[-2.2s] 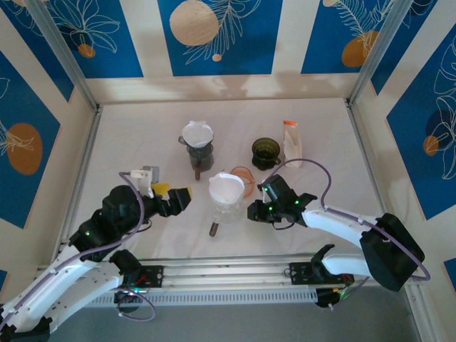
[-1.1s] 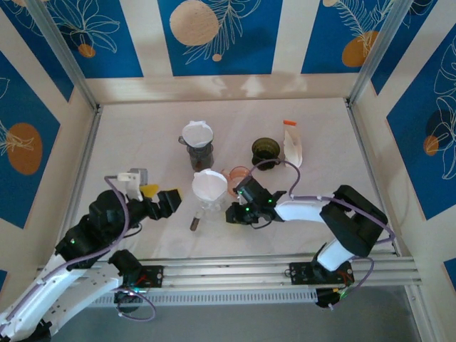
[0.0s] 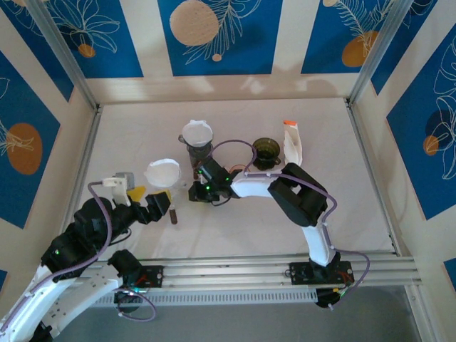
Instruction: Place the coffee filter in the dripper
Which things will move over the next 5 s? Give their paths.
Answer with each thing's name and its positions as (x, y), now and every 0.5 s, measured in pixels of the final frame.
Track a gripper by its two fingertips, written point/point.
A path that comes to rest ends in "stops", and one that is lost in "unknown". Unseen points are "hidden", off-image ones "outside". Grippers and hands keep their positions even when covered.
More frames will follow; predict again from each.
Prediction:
orange glass server: (239, 180) (239, 180) (239, 180) (239, 180) (239, 180) (238, 188) (238, 199) (237, 203) stops
dark green dripper: (266, 153) (266, 153) (266, 153) (266, 153) (266, 153) (266, 153) (266, 153) (266, 153) (266, 153) (264, 154) (257, 162)
robot's left gripper: (142, 188)/(165, 190) (143, 188)/(166, 189) (152, 187)/(175, 190) (157, 189)/(179, 192) stops
robot's right gripper: (192, 195)/(196, 196) (195, 199)/(204, 199) (231, 175)/(247, 176) (255, 165)/(271, 167) (238, 164)/(255, 163) (230, 169)/(242, 166) (231, 185)/(244, 182) (274, 153)/(287, 156) (280, 150)/(291, 154) (280, 151)/(283, 152) (273, 153)/(273, 153)

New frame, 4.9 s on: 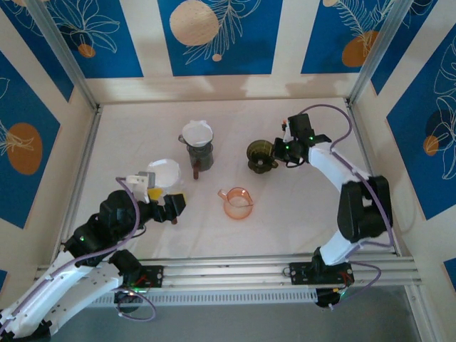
dark green dripper: (261, 156) (240, 185) (239, 190) stops
robot's right gripper: (277, 153)/(277, 153) (256, 176)/(257, 176) (255, 181)/(255, 181) (254, 180)/(255, 180) (250, 180)/(263, 179) (277, 153)/(292, 156) (299, 137)/(308, 140) (293, 140)/(299, 140) (293, 142)/(300, 141) (291, 140)/(298, 139) (293, 135)/(299, 134)

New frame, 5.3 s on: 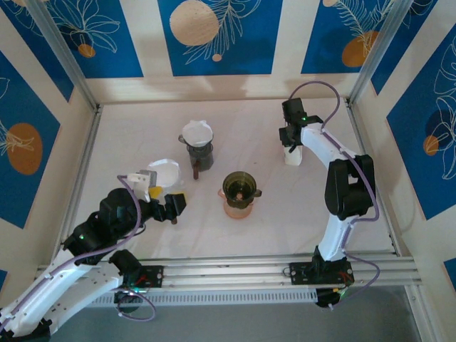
white paper coffee filter: (291, 144) (291, 143) (279, 154) (266, 164) (255, 174) (247, 183) (240, 183) (235, 184) (233, 185) (234, 184) (241, 183)
robot's left gripper: (159, 188)/(182, 192) (159, 188)/(182, 192) (159, 188)/(181, 192) (158, 186)/(180, 190) (162, 187)/(184, 192) (168, 188)/(189, 194) (181, 183)/(200, 189) (196, 180)/(211, 185) (199, 180)/(213, 184) (205, 178)/(219, 182) (211, 178)/(226, 180)
robot's right gripper: (294, 139)/(301, 138) (298, 143)/(299, 143) (298, 136)/(299, 136) (283, 147)/(283, 147) (262, 171)/(263, 171) (258, 173)/(259, 173) (249, 172)/(258, 171) (239, 169)/(253, 165) (234, 170)/(245, 165) (245, 170)/(245, 170) (251, 171)/(251, 171)

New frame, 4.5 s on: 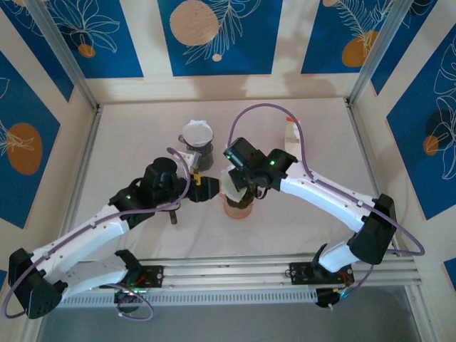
robot's left gripper: (204, 178)/(219, 182) (211, 178)/(226, 180) (216, 183)/(227, 185) (214, 186)/(225, 187) (214, 187)/(223, 188) (212, 189)/(223, 190) (211, 189)/(224, 190) (211, 189)/(224, 190) (210, 189)/(225, 190) (206, 184)/(224, 186) (207, 186)/(225, 187)
robot's right gripper: (245, 170)/(245, 170) (251, 171)/(251, 171) (248, 174)/(251, 172) (255, 175)/(263, 173) (258, 178)/(259, 178) (248, 169)/(264, 165) (242, 178)/(259, 172) (242, 183)/(259, 176) (242, 188)/(258, 182) stops

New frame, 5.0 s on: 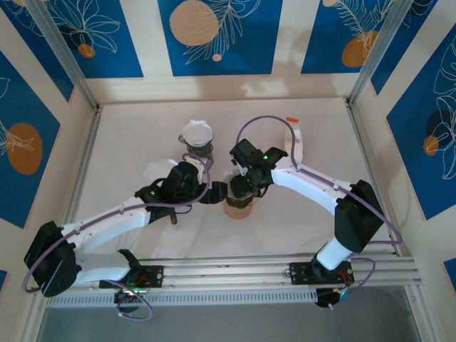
clear carafe with white-lined dripper: (167, 184) (167, 184) (167, 184) (167, 184) (167, 184) (167, 184) (167, 184) (168, 184) (172, 185) (183, 189) (191, 193)
robot's left gripper: (207, 186)/(225, 187) (207, 186)/(224, 187) (207, 186)/(224, 187) (206, 186)/(226, 187) (202, 176)/(222, 178) (135, 158)/(148, 154) (136, 184)/(136, 184) (147, 190)/(147, 189) (155, 189)/(155, 189) (172, 190)/(172, 189) (177, 191)/(178, 191)
robot's right gripper: (241, 188)/(257, 182) (242, 182)/(259, 176) (256, 182)/(273, 178) (257, 175)/(275, 171) (260, 170)/(279, 168) (260, 172)/(278, 169) (264, 171)/(282, 168) (266, 170)/(284, 168) (267, 169)/(285, 167) (266, 167)/(284, 165) (265, 166)/(283, 164)

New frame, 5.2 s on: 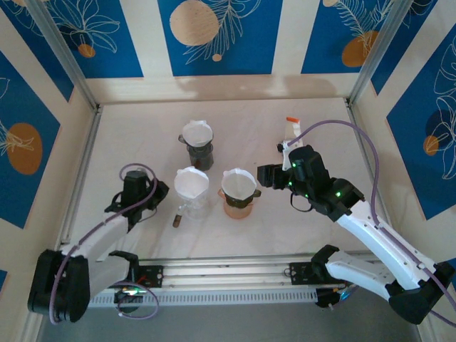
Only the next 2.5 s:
robot's left gripper: (164, 187)/(165, 187) (124, 166)/(146, 153) (125, 166)/(151, 164) (130, 167)/(155, 166) stops
robot's right gripper: (265, 166)/(283, 164) (265, 162)/(293, 161) (280, 156)/(308, 161) (294, 155)/(320, 163) (298, 160)/(323, 163) (293, 163)/(316, 164)

